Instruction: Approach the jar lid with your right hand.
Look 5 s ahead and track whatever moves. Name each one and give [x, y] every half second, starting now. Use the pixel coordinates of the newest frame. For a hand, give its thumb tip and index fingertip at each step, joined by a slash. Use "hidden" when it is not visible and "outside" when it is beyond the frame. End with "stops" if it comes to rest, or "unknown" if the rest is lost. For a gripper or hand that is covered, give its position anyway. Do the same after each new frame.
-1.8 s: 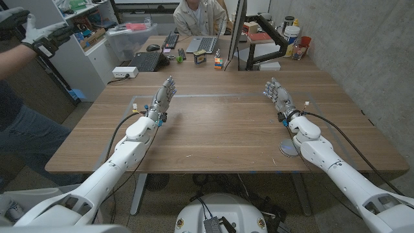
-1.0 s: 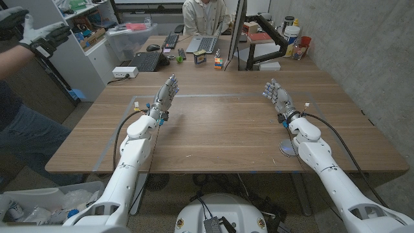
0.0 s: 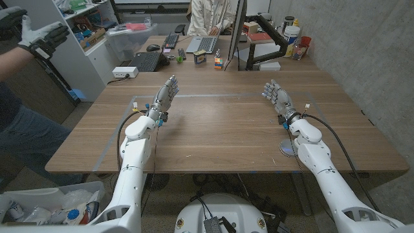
left robot hand: [171, 82]/[174, 75] [172, 82]/[175, 75] [173, 82]/[177, 75] [173, 82]/[177, 75] [174, 81]/[177, 74] [174, 79]/[179, 72] [175, 78]/[180, 71] [177, 78]/[182, 70] stops
right robot hand: [273, 89]/[272, 80] [275, 89]/[274, 80] [277, 90]/[276, 81] [278, 90]/[276, 81] [279, 91]/[278, 82] [282, 91]/[281, 82] [283, 91]/[282, 82] [283, 91]/[282, 82] stops
gloved human hand on the right: [25, 16]/[60, 22] [22, 16]/[57, 21] [18, 16]/[54, 20] [15, 16]/[51, 20] [10, 16]/[47, 19] [5, 15]/[43, 17] [2, 16]/[39, 17] [0, 17]/[37, 16] [0, 18]/[34, 16] [0, 19]/[32, 17] [0, 23]/[29, 18]

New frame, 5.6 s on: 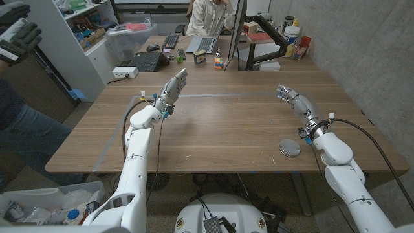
right robot hand: [284, 95]/[279, 85] [285, 96]/[280, 87] [286, 98]/[281, 88] [287, 99]/[283, 89] [288, 100]/[285, 91] [287, 101]/[285, 92] [285, 100]/[284, 93] [284, 103]/[282, 95] [282, 106]/[282, 97] [281, 109]/[280, 100] [281, 113]/[281, 102]
gloved human hand on the right: [0, 27]/[25, 19] [0, 28]/[24, 20] [0, 29]/[22, 21] [0, 30]/[19, 22] [0, 31]/[17, 23] [0, 32]/[13, 25] [0, 34]/[12, 26] [0, 35]/[8, 28] [0, 38]/[7, 30] [0, 41]/[7, 34] [0, 43]/[9, 36]

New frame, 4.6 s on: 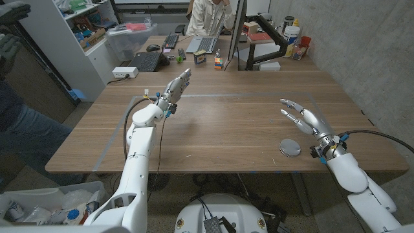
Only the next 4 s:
right robot hand: [281, 110]/[280, 100] [281, 114]/[280, 103] [280, 118]/[280, 105] [278, 121]/[278, 108] [274, 126]/[275, 112] [273, 131]/[272, 116] [272, 134]/[270, 119] [271, 136]/[270, 121] [271, 138]/[269, 124]
gloved human hand on the right: [0, 41]/[8, 34] [0, 43]/[10, 36] [0, 46]/[11, 39] [0, 49]/[12, 42] [0, 52]/[12, 45] [0, 54]/[13, 48] [0, 57]/[16, 50] [0, 60]/[18, 53] [1, 63]/[21, 56]

